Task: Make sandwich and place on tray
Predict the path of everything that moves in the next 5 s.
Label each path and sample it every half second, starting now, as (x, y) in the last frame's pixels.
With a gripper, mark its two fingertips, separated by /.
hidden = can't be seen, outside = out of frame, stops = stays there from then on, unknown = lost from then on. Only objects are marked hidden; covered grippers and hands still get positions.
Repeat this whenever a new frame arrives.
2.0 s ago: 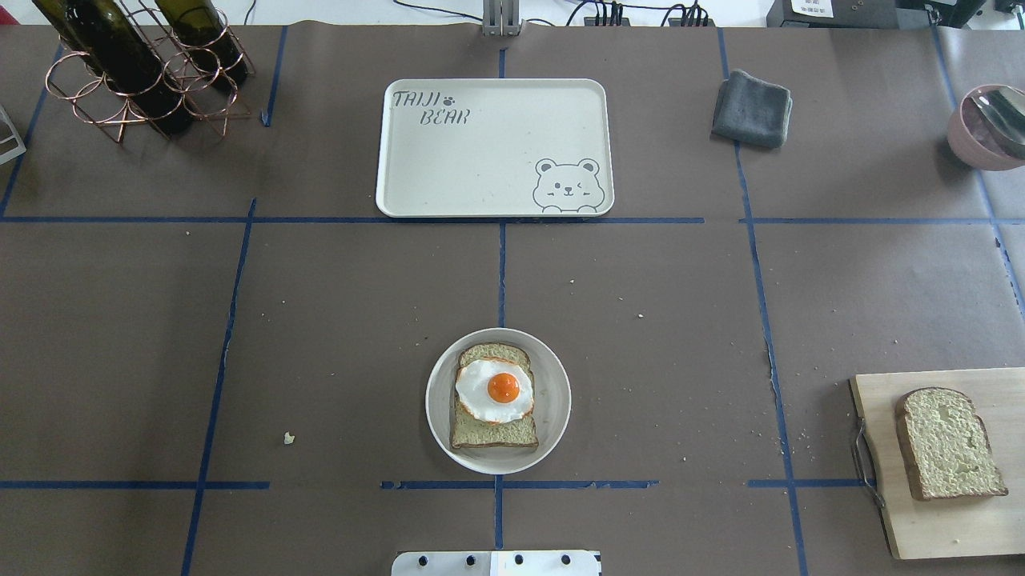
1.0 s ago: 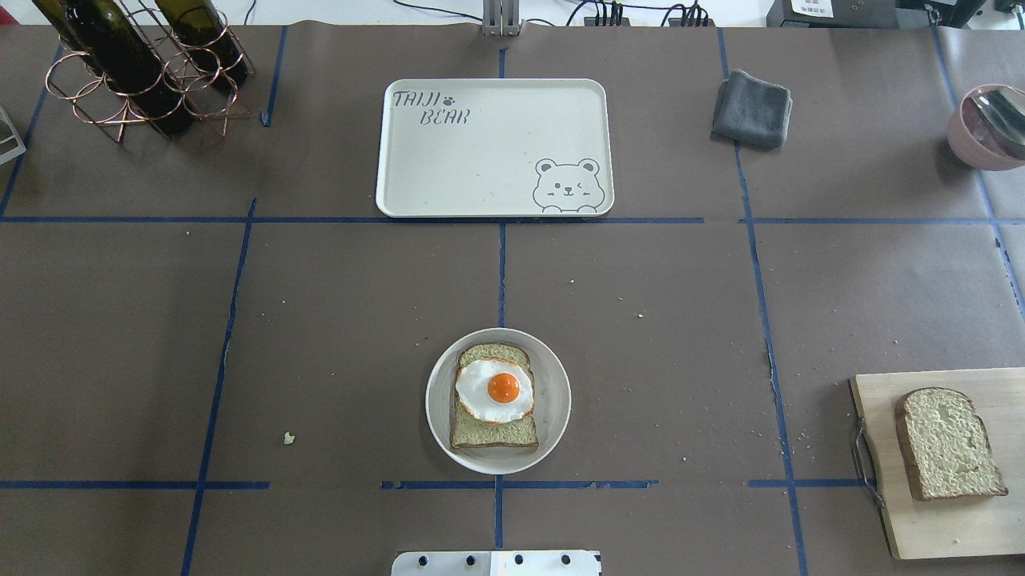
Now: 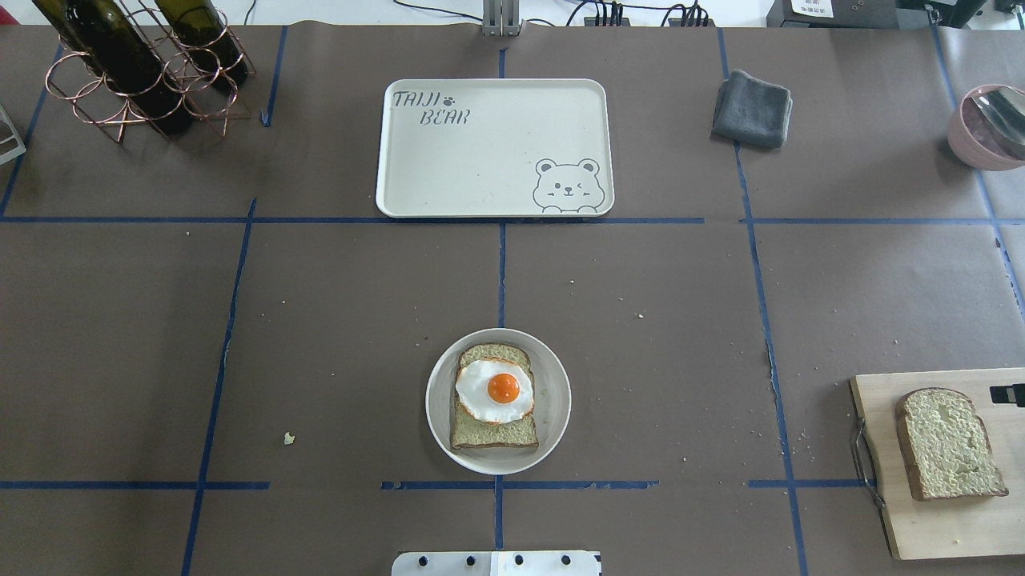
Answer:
plain bread slice: (948, 443) (948, 443) (948, 443) (948, 443) (940, 449) (931, 455) (923, 461) (809, 414) (703, 383) (613, 386) (523, 388)
robot's right gripper: (993, 395)/outside (963, 411)/(998, 408) (953, 413)/(982, 409) (945, 415)/(972, 411) (952, 416)/(964, 414) (956, 416)/(959, 415) (941, 423)/(943, 422) (850, 377)/(852, 377) (705, 334)/(707, 333) (590, 338)/(593, 338) (521, 359)/(524, 359)

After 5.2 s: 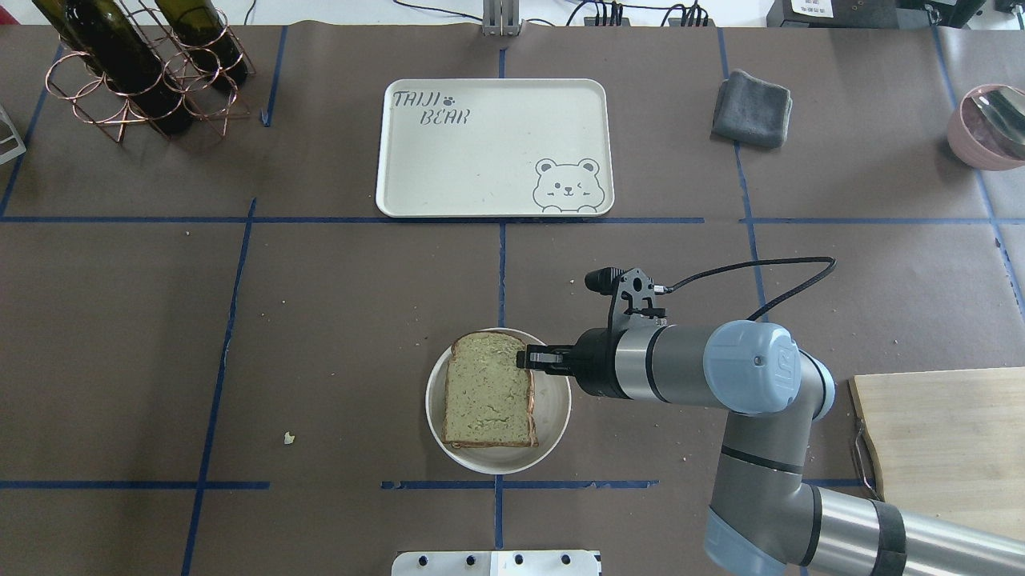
robot's left gripper: outside outside outside outside outside outside (55, 186)/(82, 227) (209, 267)/(249, 290) (335, 320)/(389, 324) (407, 380)/(434, 377) (421, 394)/(445, 392)
robot's right gripper: (518, 359)/(521, 360) (523, 361)/(526, 361) (521, 345)/(544, 348) (562, 291)/(616, 300) (677, 237)/(735, 238) (919, 249)/(975, 231) outside outside outside stops

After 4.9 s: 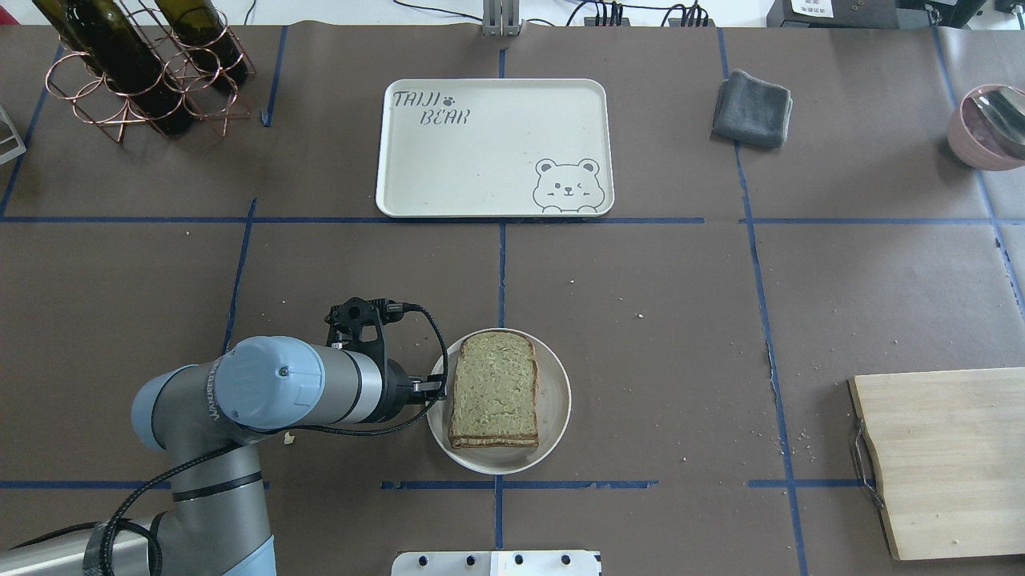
plain bread slice: (495, 387) (498, 384) (504, 372) (497, 308) (485, 188) (499, 118) (498, 104) (496, 110) stops
round white plate: (498, 400) (501, 399) (507, 392) (505, 330) (493, 212) (507, 142) (503, 128) stops
bread slice with egg topping: (495, 398) (498, 397) (504, 389) (501, 330) (490, 212) (506, 144) stops
robot's left gripper: (419, 393)/(444, 391) (433, 394)/(436, 394) (443, 393)/(445, 392) (437, 334)/(439, 334) (425, 215)/(427, 214) (447, 137)/(449, 137) (446, 128)/(448, 128) (418, 126)/(453, 123) (338, 124)/(394, 128) (188, 110)/(247, 136) outside/(21, 136)

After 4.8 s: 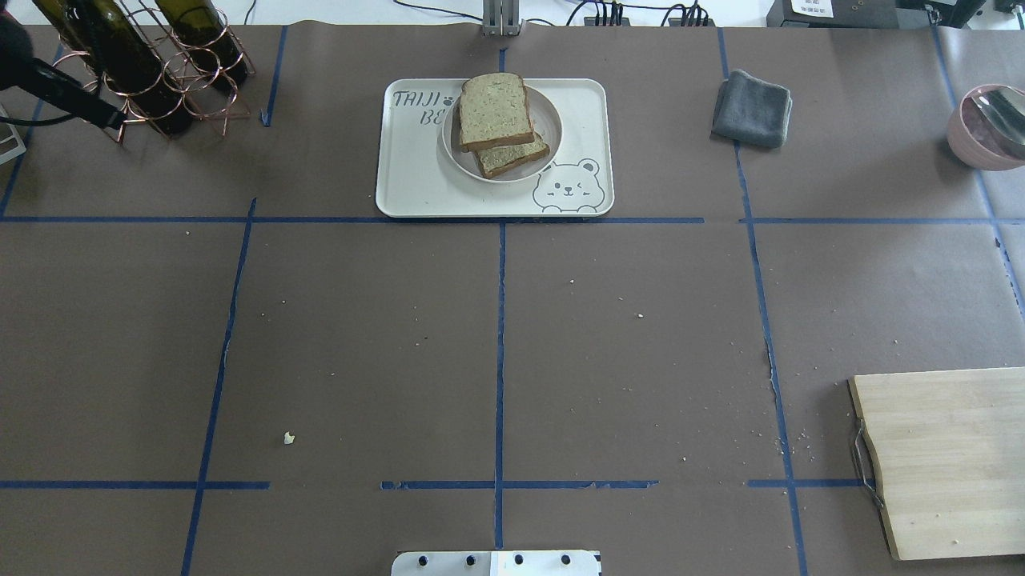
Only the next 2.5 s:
robot's left gripper: (60, 91)/(118, 125) outside outside outside stops

